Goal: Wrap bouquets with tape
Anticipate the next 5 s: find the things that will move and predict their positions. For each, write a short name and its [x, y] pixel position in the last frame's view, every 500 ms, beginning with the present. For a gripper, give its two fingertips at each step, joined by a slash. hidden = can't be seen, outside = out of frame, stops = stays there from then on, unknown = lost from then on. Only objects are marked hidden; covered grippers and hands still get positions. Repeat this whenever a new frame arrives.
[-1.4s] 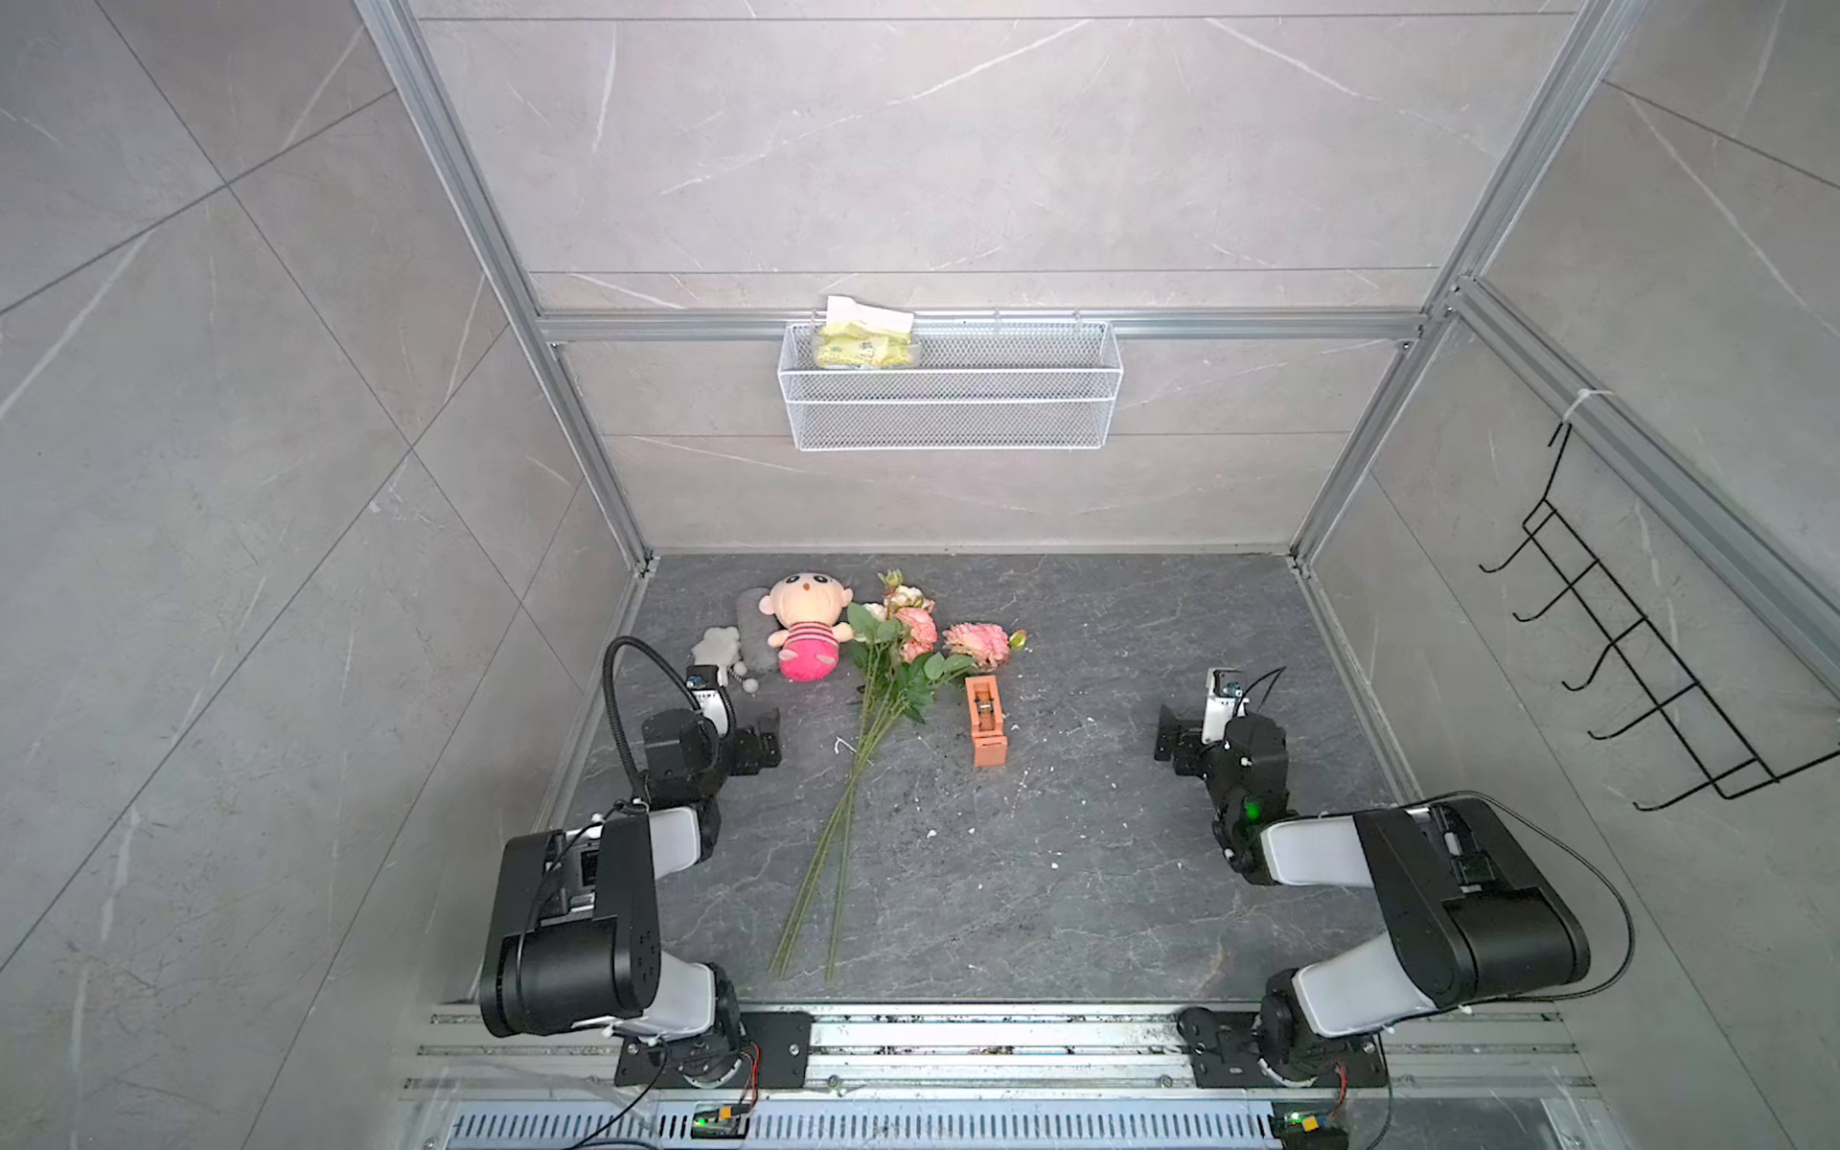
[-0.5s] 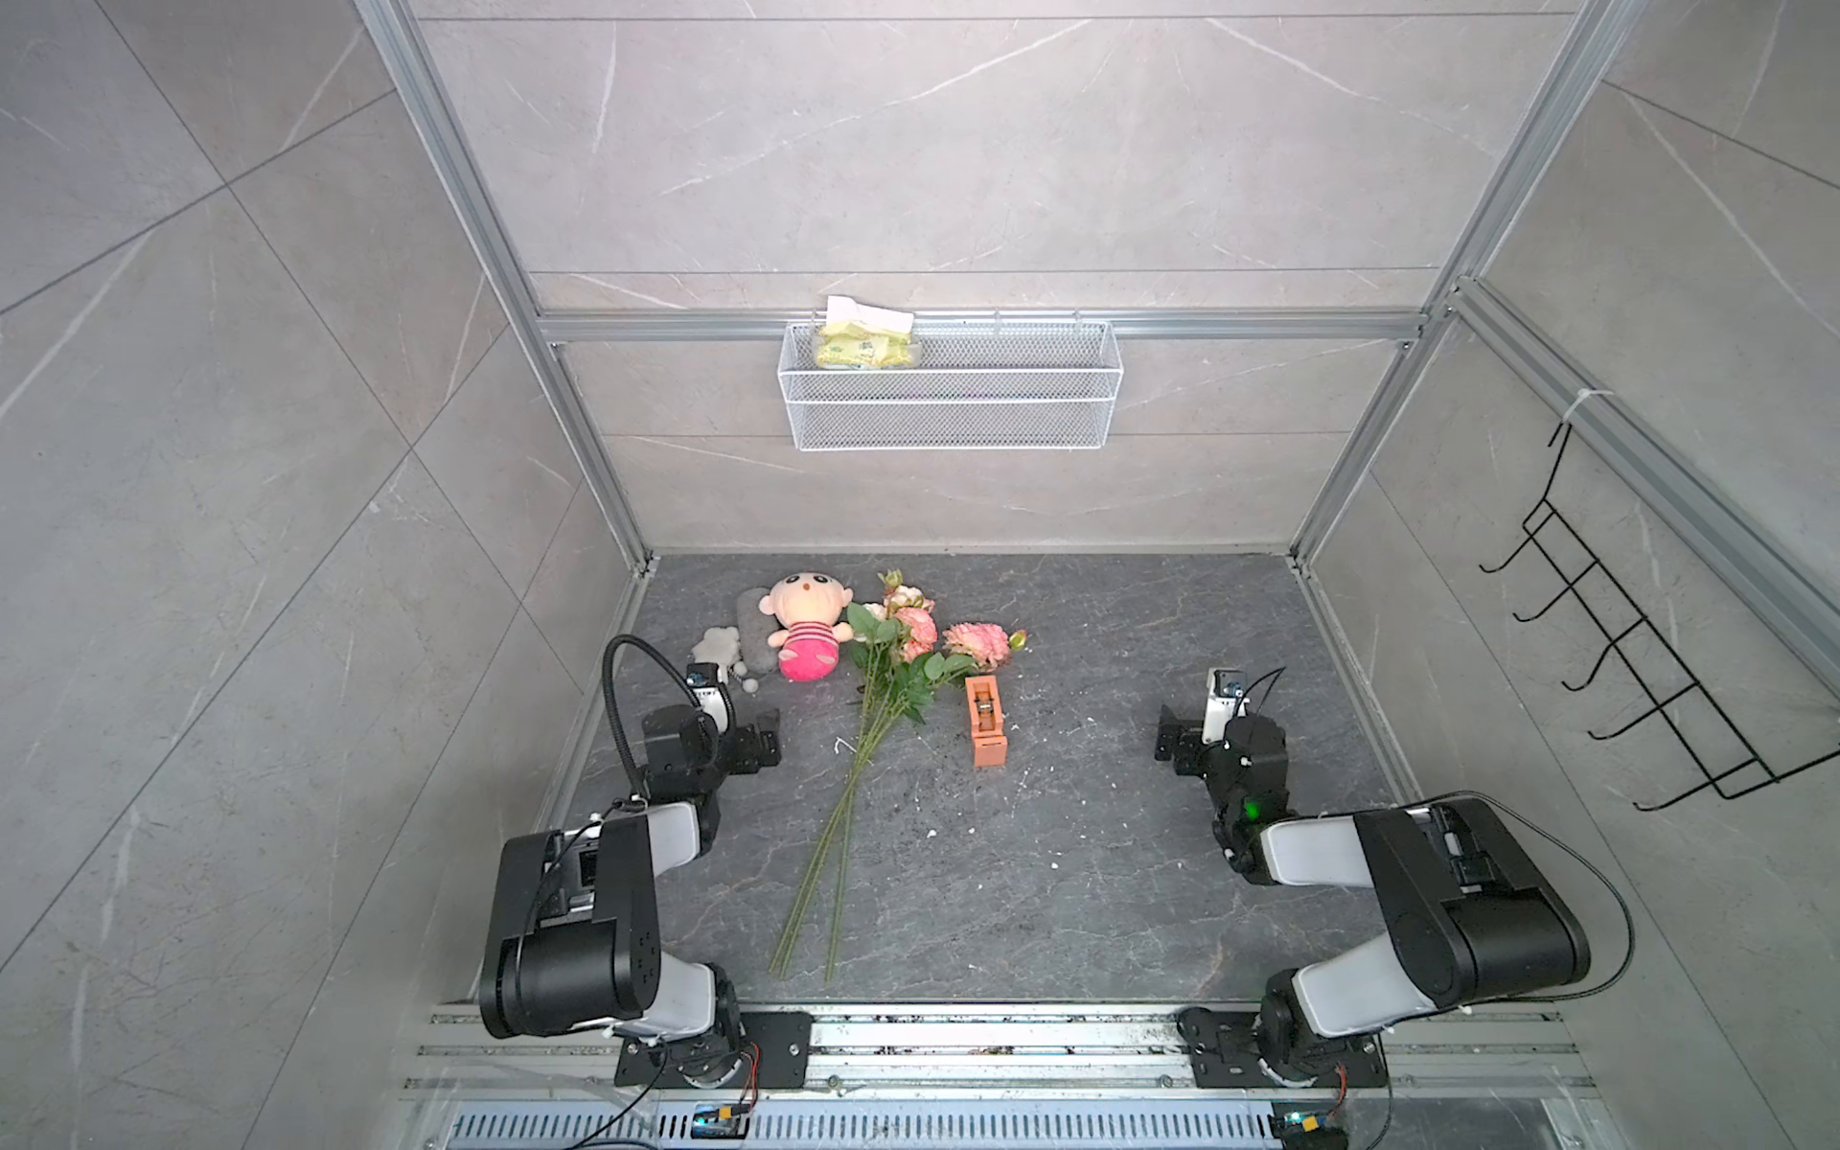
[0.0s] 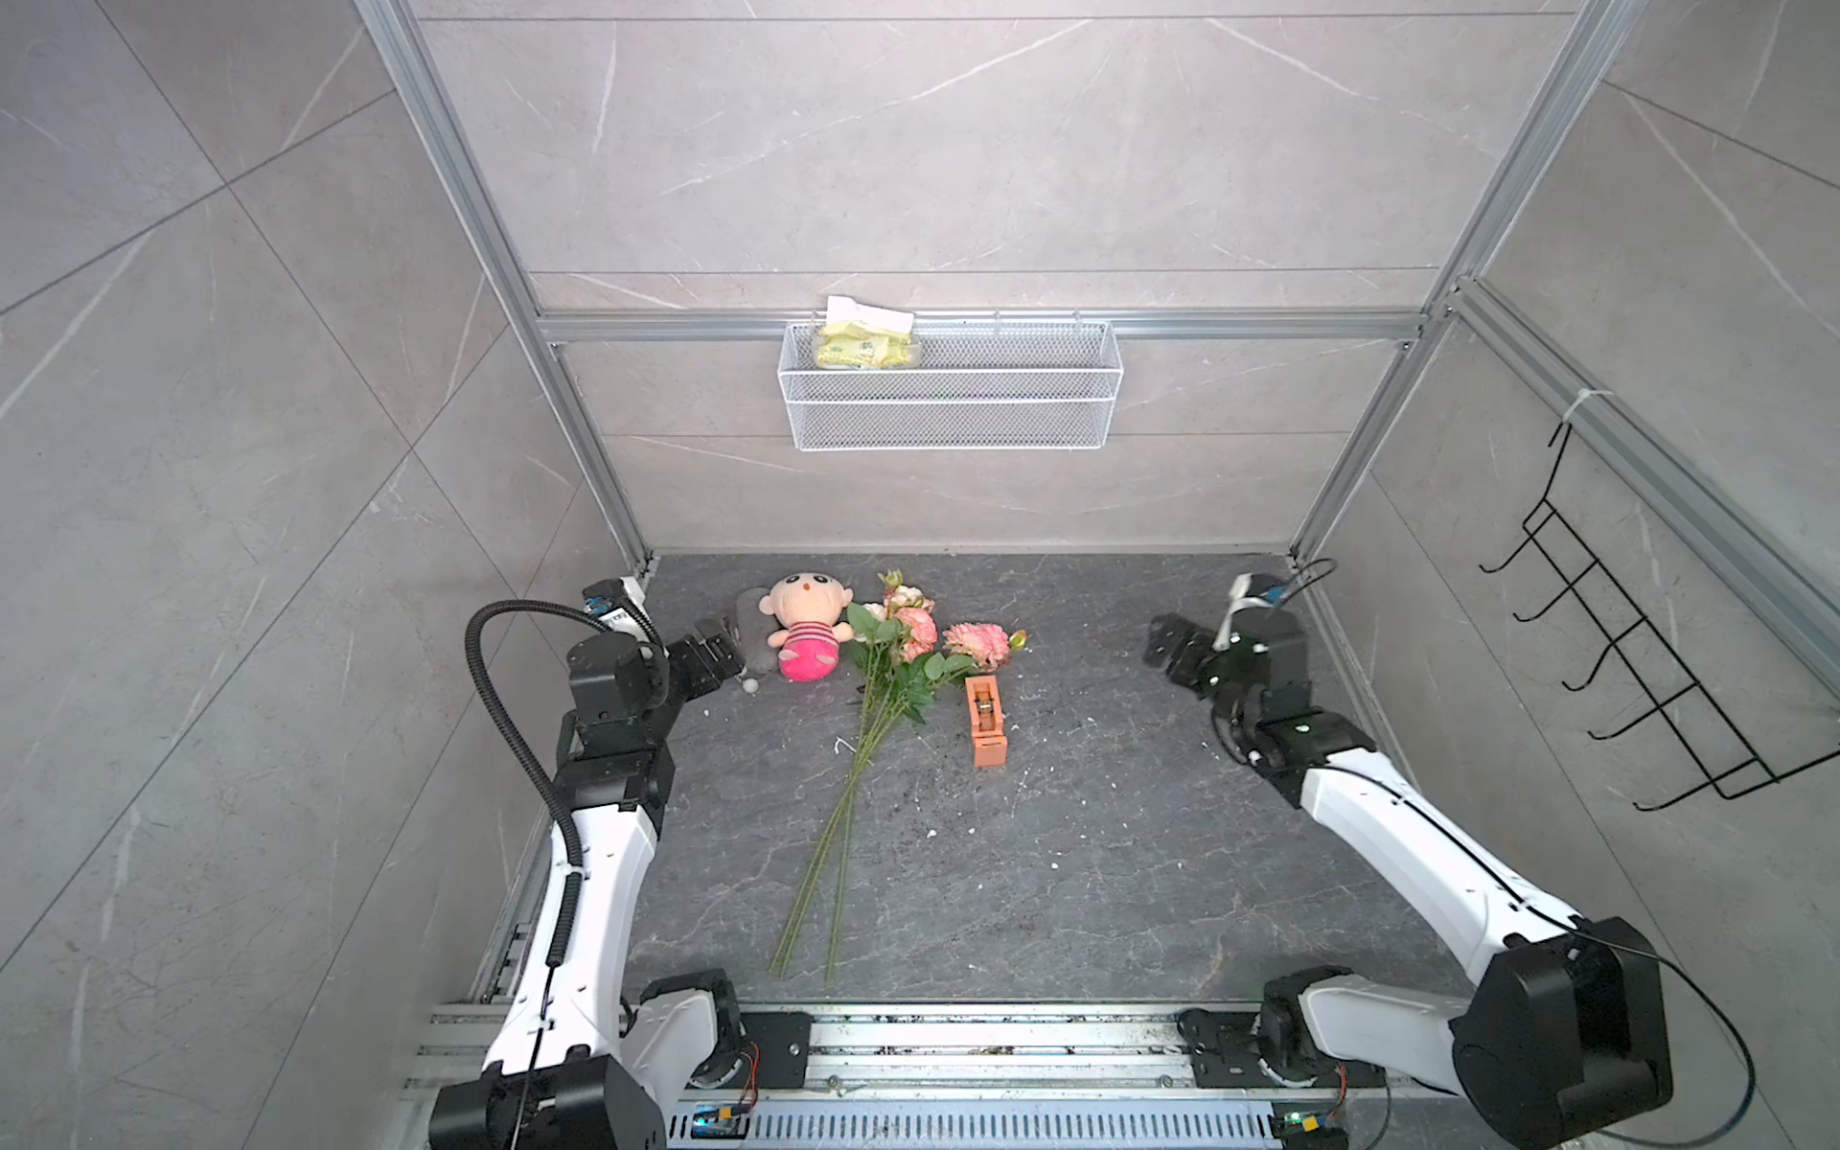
pink flower bouquet: [897, 704] [897, 704] [897, 704] [897, 704] [913, 669] [928, 634] [901, 694] [862, 778] [839, 828] stops
plush doll in pink outfit: [808, 624] [808, 624] [808, 624] [808, 624] [782, 628] [756, 632] stops
small grey plush toy: [719, 655] [719, 655] [719, 655] [719, 655] hidden hidden hidden hidden [650, 667] stops
robot's left gripper: [659, 645]/[726, 615] [670, 676]/[734, 641] [664, 688]/[731, 658] [666, 689]/[734, 662] [672, 689]/[736, 665] [688, 676]/[750, 649] [661, 668]/[726, 636] [695, 672]/[755, 655] [805, 670]/[857, 704] [920, 755]/[942, 827] [928, 786]/[935, 834]
robot's right gripper: [1151, 622]/[1216, 648] [870, 787]/[941, 781] [814, 756]/[869, 753] [822, 757]/[868, 755] [848, 753]/[857, 752] [903, 717]/[909, 717] [928, 749]/[931, 743] [944, 829]/[943, 824] [965, 845]/[954, 787] [1051, 698]/[1113, 675] [1019, 744]/[1052, 757]

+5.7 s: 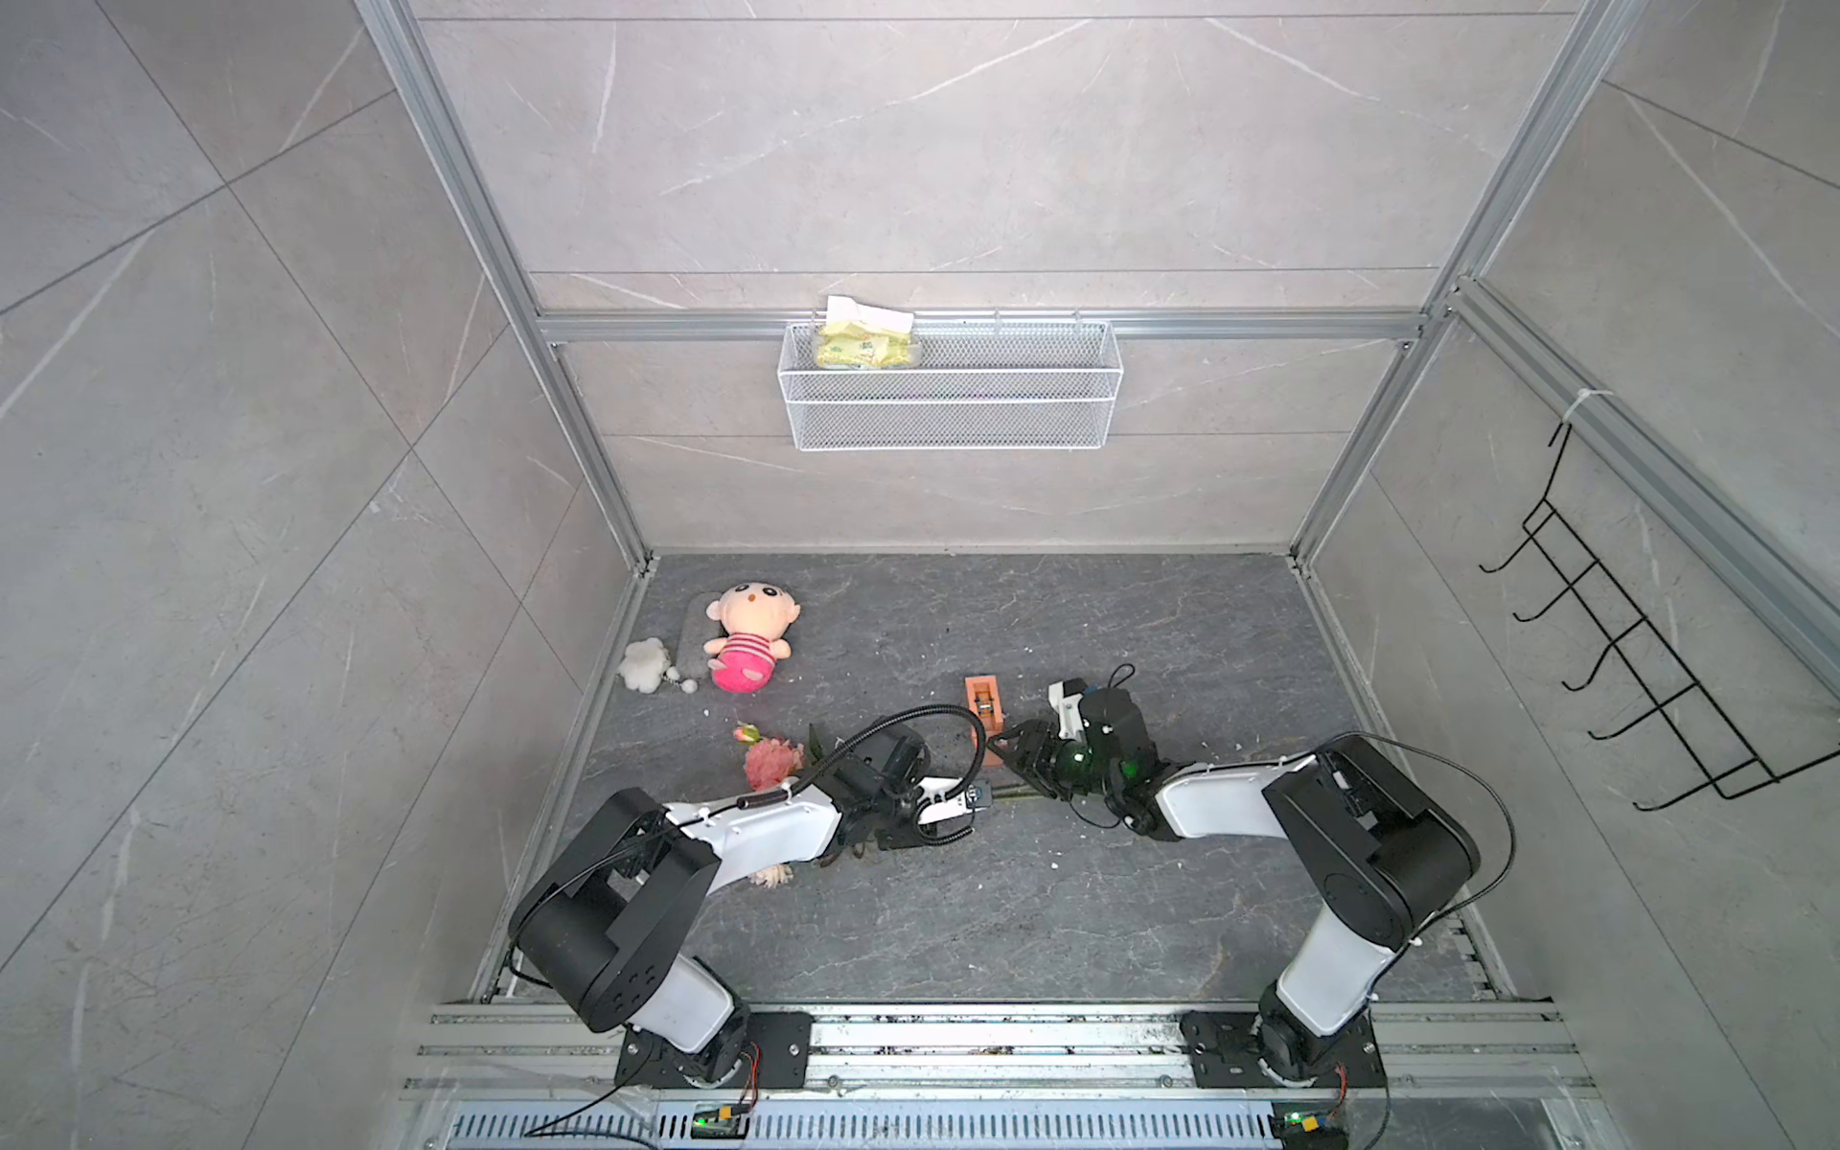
robot's right gripper: [988, 742]/[1005, 758] [984, 746]/[993, 757] [985, 749]/[986, 750] [989, 741]/[990, 742] [992, 739]/[993, 740] [989, 786]/[989, 787] [982, 835]/[996, 838] [1047, 821]/[1084, 800] [1002, 745]/[1044, 722] [989, 783]/[1020, 764] [989, 785]/[1011, 773]

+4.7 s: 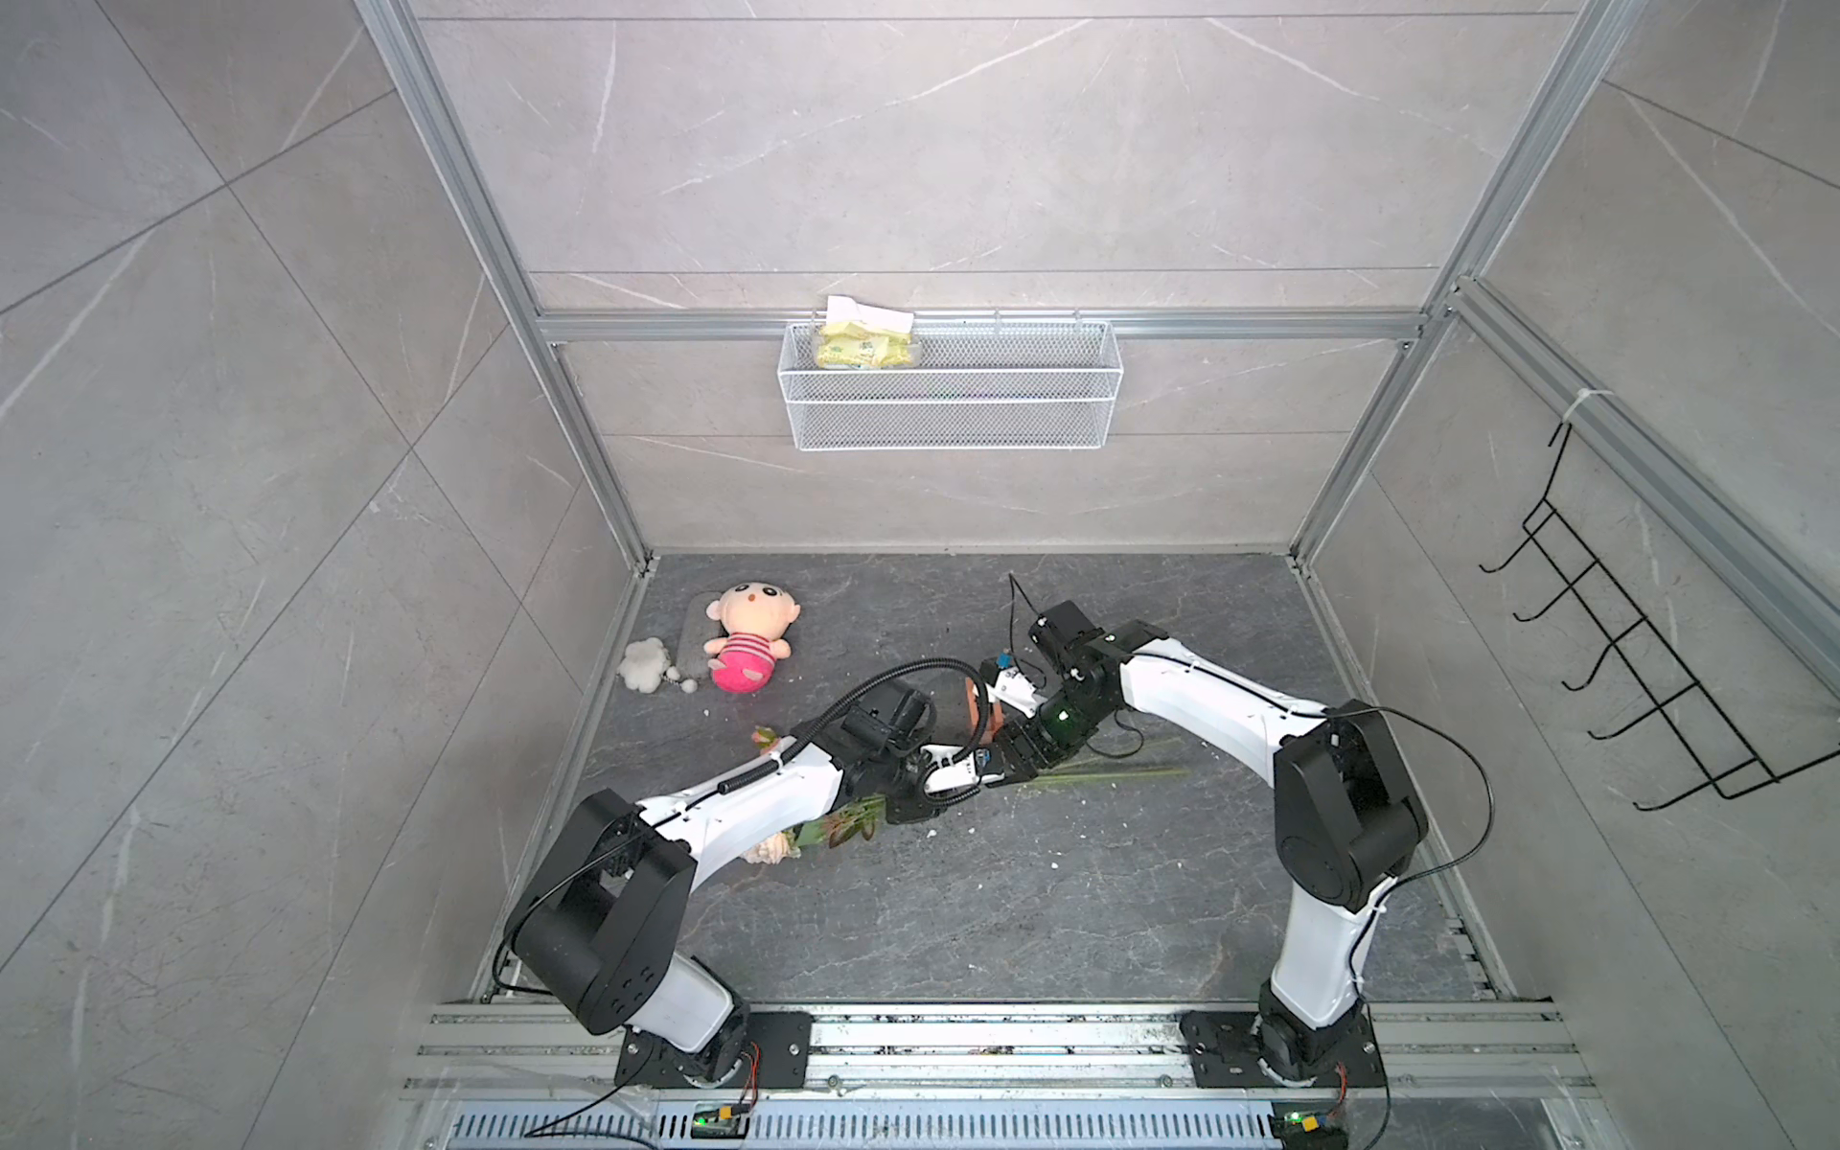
robot's left gripper: [952, 784]/[952, 792] [951, 790]/[952, 798] [954, 800]/[955, 808] [953, 796]/[954, 804] [946, 794]/[948, 802] [951, 755]/[956, 774] [934, 738]/[940, 756] [920, 770]/[925, 796] [909, 759]/[913, 784] [898, 738]/[905, 762] [903, 716]/[910, 741]
robot's right gripper: [987, 784]/[1014, 770] [989, 789]/[1011, 778] [995, 810]/[1014, 795] [996, 805]/[1004, 796] [991, 800]/[995, 793] [1003, 791]/[1004, 787] [1006, 802]/[1007, 799] [1011, 849]/[1018, 807] [1011, 847]/[1019, 808] [1012, 817]/[1012, 814] [1010, 794]/[1010, 790]

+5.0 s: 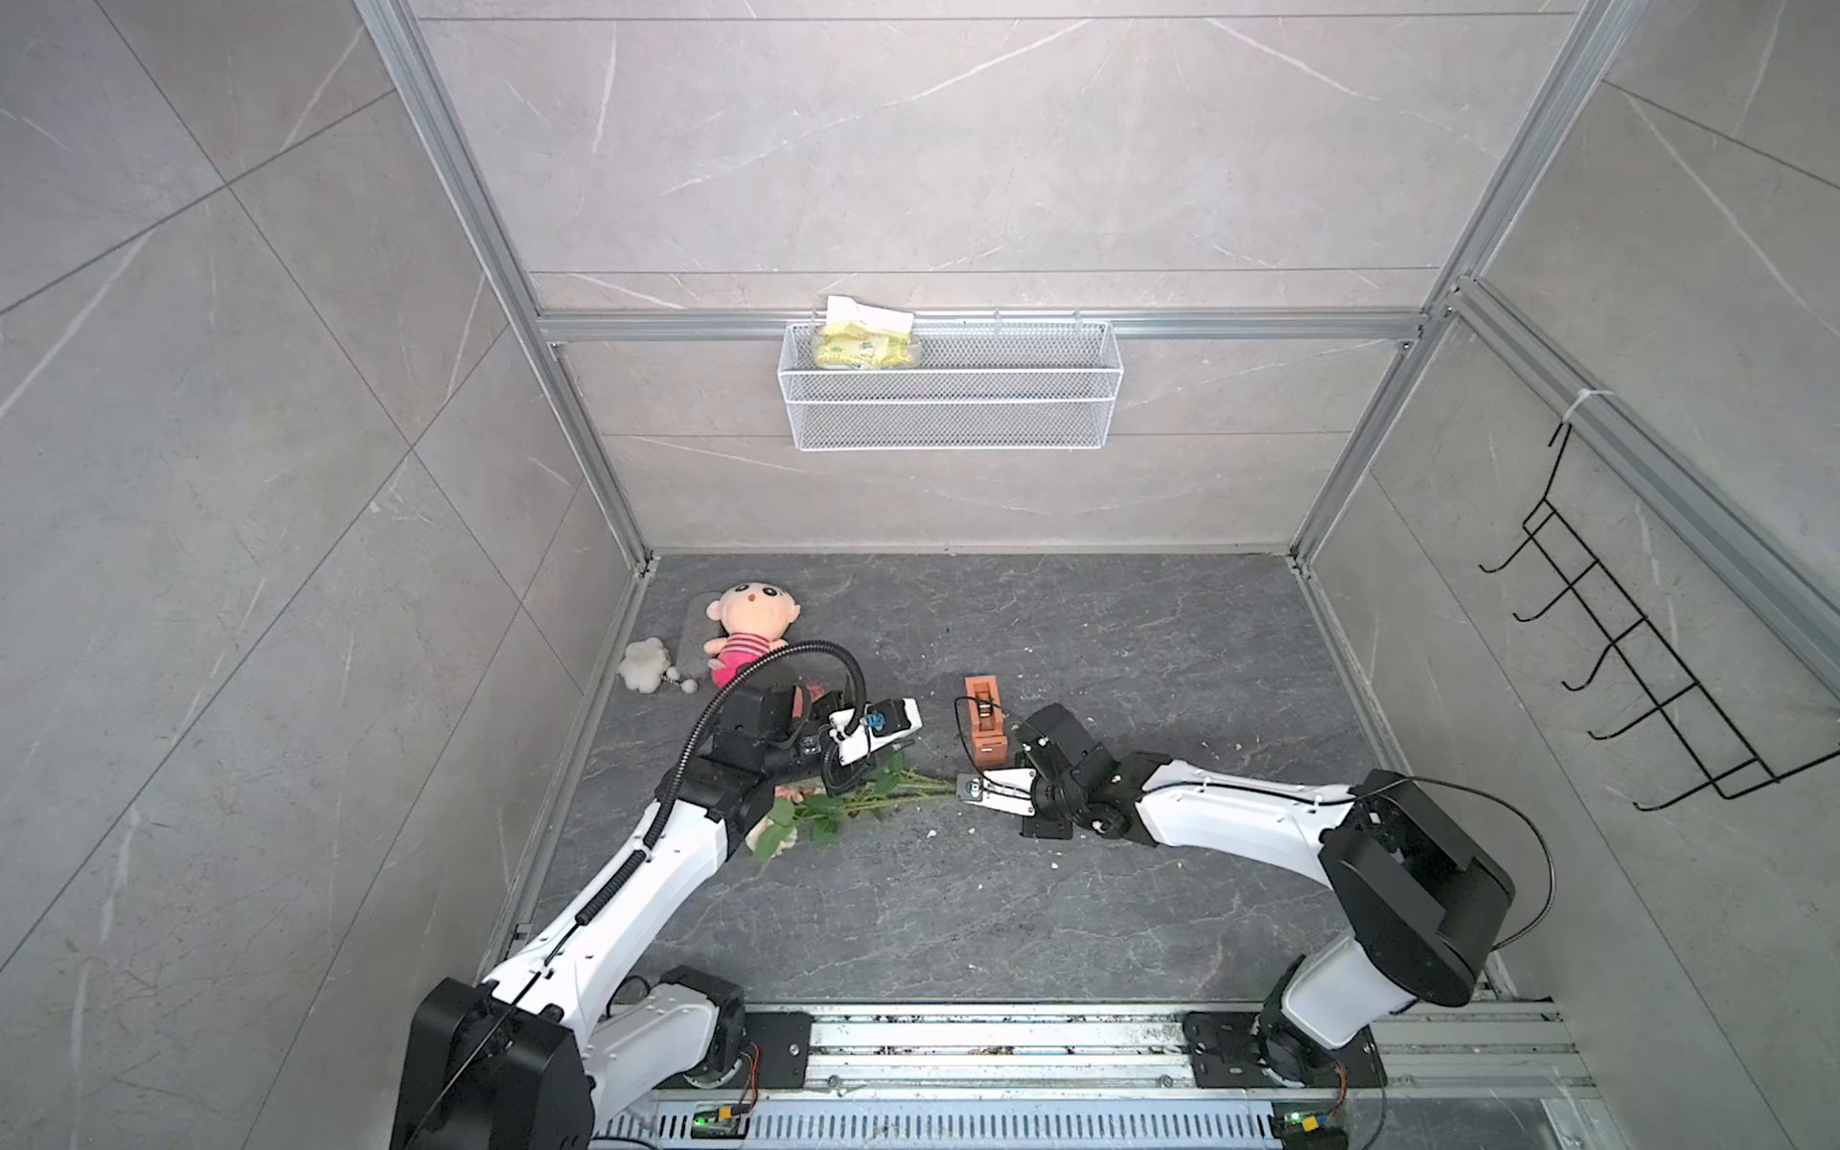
pink flower bouquet: [842, 788] [837, 793] [845, 782] [851, 773] [851, 770] [853, 755] [854, 739] [851, 736] [811, 745] [822, 779] [831, 792]
robot's left gripper: [903, 716]/[910, 741] [929, 725]/[935, 757] [951, 755]/[952, 785] [950, 783]/[950, 795] [944, 779]/[944, 784] [949, 763]/[949, 769] [959, 738]/[958, 744] [955, 741]/[954, 747] [948, 723]/[955, 764] [938, 709]/[949, 761] [956, 746]/[958, 782]
robot's right gripper: [1010, 794]/[1010, 790] [1009, 773]/[1009, 769] [996, 754]/[996, 751] [994, 754]/[994, 751] [995, 784]/[1000, 743] [1046, 753]/[1063, 712] [1021, 775]/[1028, 750] [1013, 776]/[1013, 775] [1001, 771]/[1001, 768] [1006, 758]/[1006, 754] [997, 748]/[997, 746]

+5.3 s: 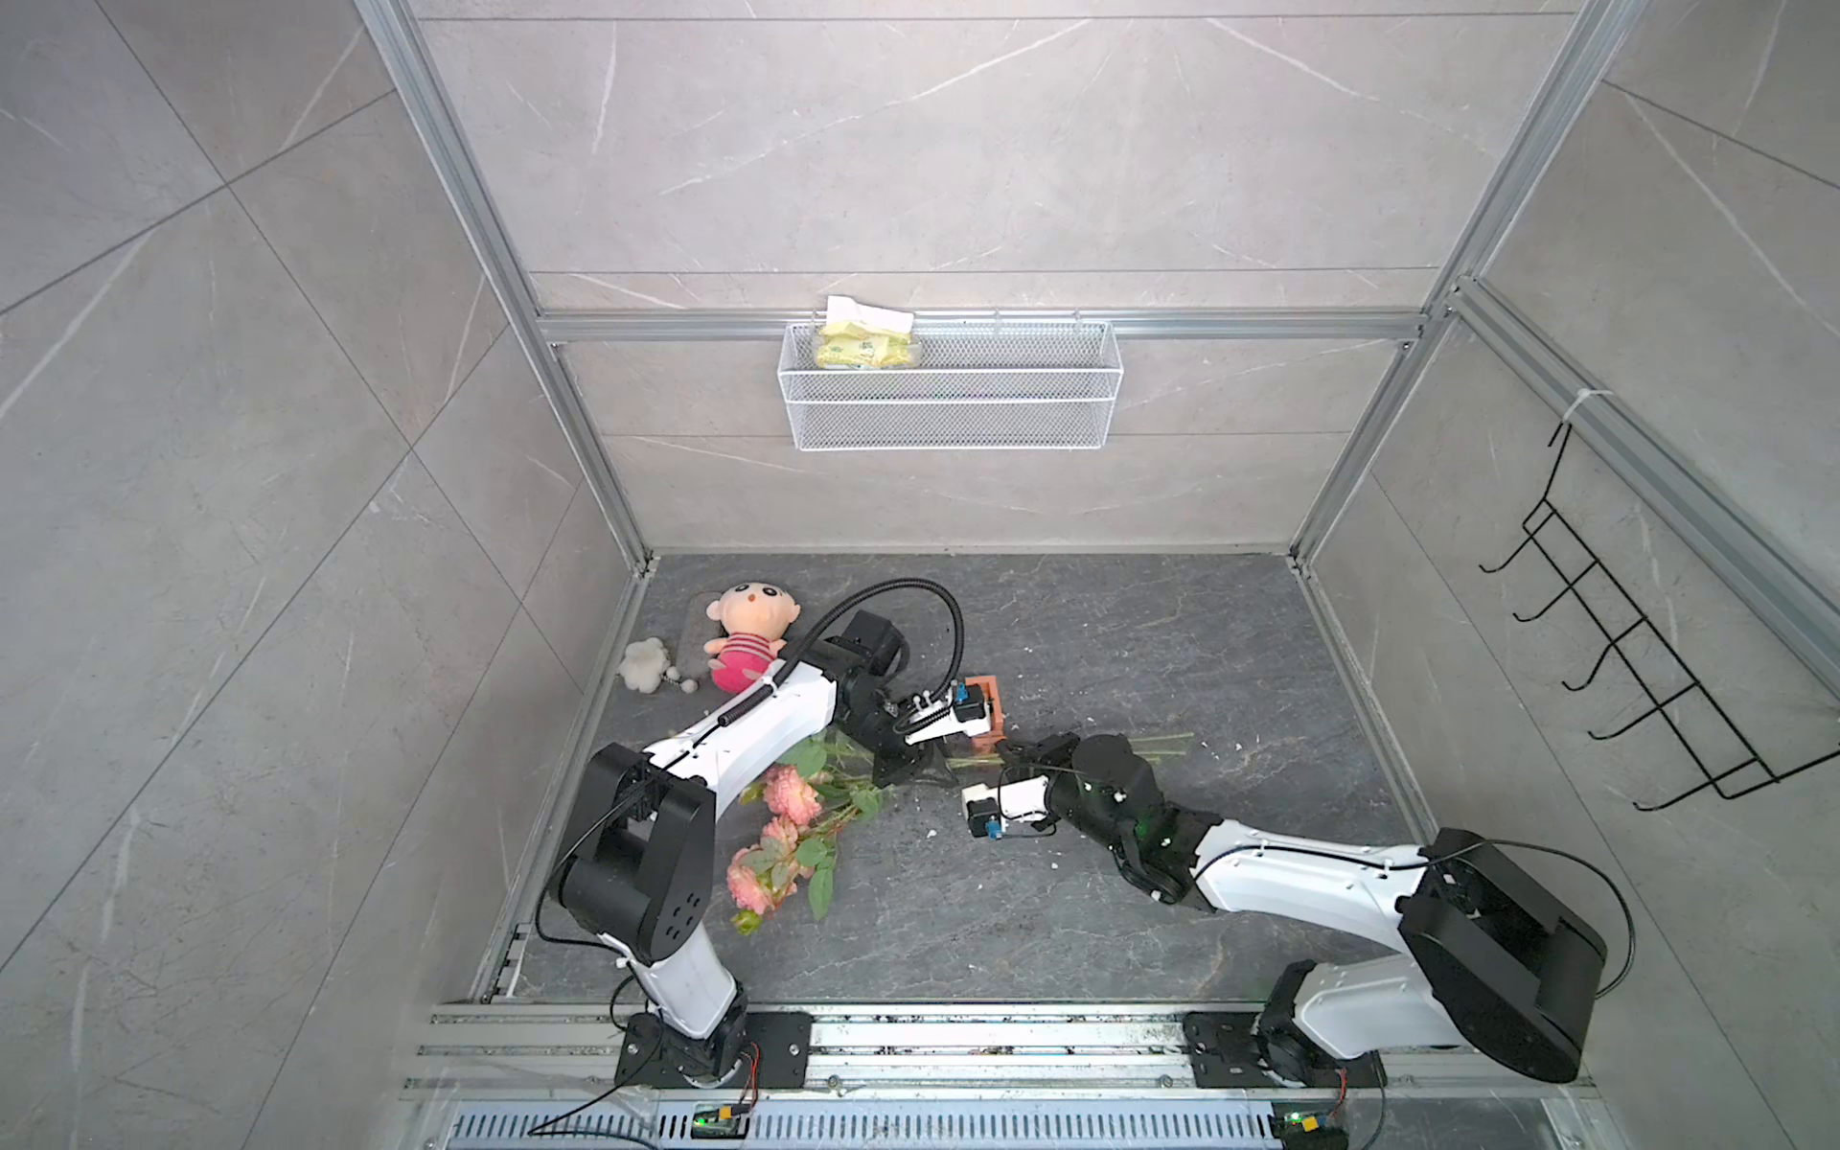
pink flower bouquet: [837, 799] [838, 780] [839, 760] [837, 742] [829, 716] [831, 732] [834, 760] [839, 772] [845, 753] [852, 732] [863, 722]
robot's left gripper: [952, 771]/[952, 784] [947, 762]/[947, 767] [956, 758]/[956, 763] [962, 726]/[962, 731] [958, 716]/[961, 745] [937, 714]/[945, 759] [958, 760]/[959, 798] [956, 776]/[956, 780] [957, 777]/[957, 781] [978, 729]/[978, 733] [972, 722]/[972, 747]
robot's right gripper: [999, 745]/[999, 743] [1004, 768]/[1008, 725] [1027, 740]/[1037, 705] [1018, 766]/[1021, 758] [1018, 751]/[1018, 749] [1003, 766]/[1003, 763] [1001, 756]/[1001, 753] [997, 761]/[996, 734] [1053, 741]/[1059, 688] [1030, 770]/[1034, 752] [1021, 762]/[1022, 760]

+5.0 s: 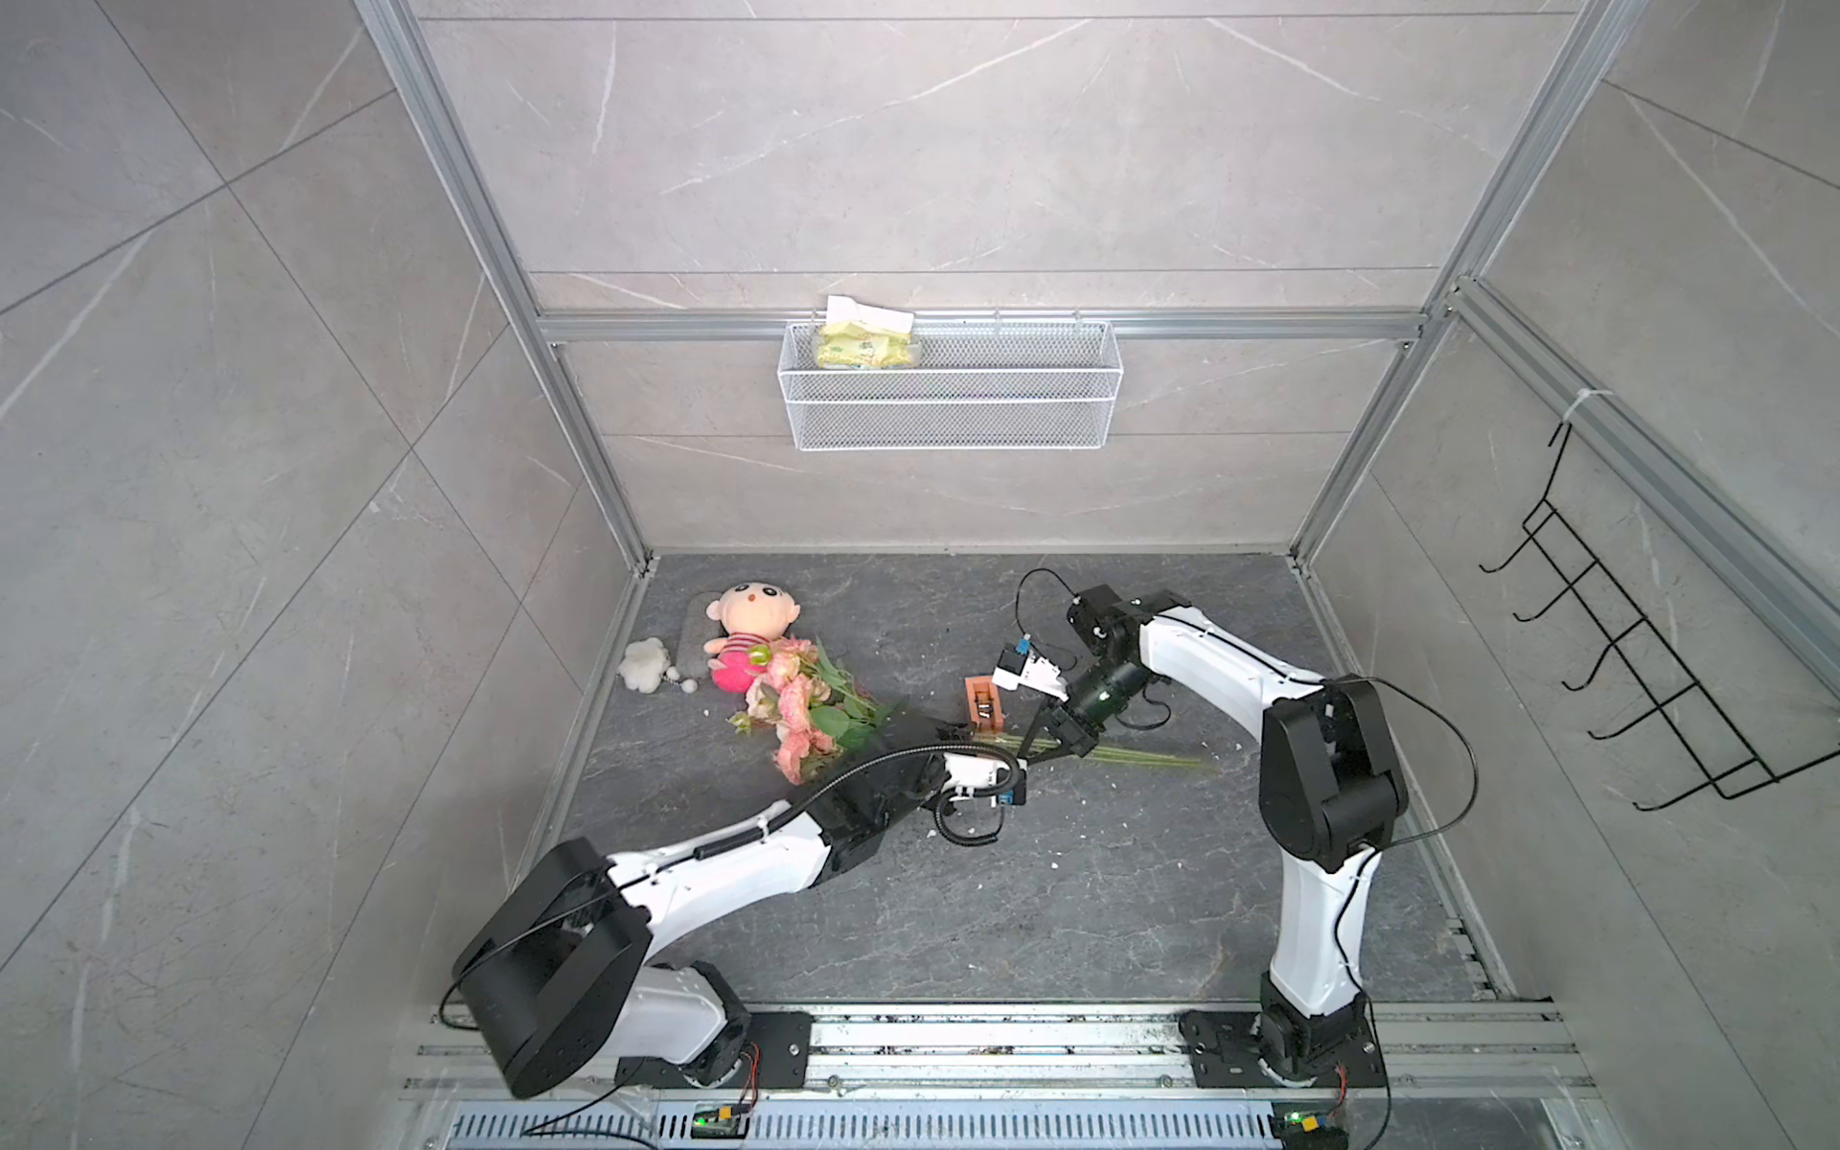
pink flower bouquet: [863, 722] [846, 752] [835, 783] [832, 792] [835, 784] [841, 774] [844, 769] [840, 756] [837, 740] [839, 758] [842, 775]
robot's left gripper: [972, 722]/[972, 747] [918, 695]/[929, 737] [955, 739]/[955, 774] [958, 761]/[956, 786] [954, 775]/[954, 779] [974, 755]/[974, 759] [978, 737]/[978, 741] [970, 733]/[972, 760] [931, 720]/[941, 759] [960, 756]/[962, 787] [960, 774]/[961, 788]
robot's right gripper: [1021, 762]/[1022, 760] [1019, 760]/[1019, 757] [1002, 757]/[1002, 754] [998, 749]/[998, 746] [1006, 775]/[1007, 731] [1043, 736]/[1055, 692] [1029, 761]/[1035, 749] [1025, 754]/[1026, 752] [1006, 760]/[1006, 757] stops

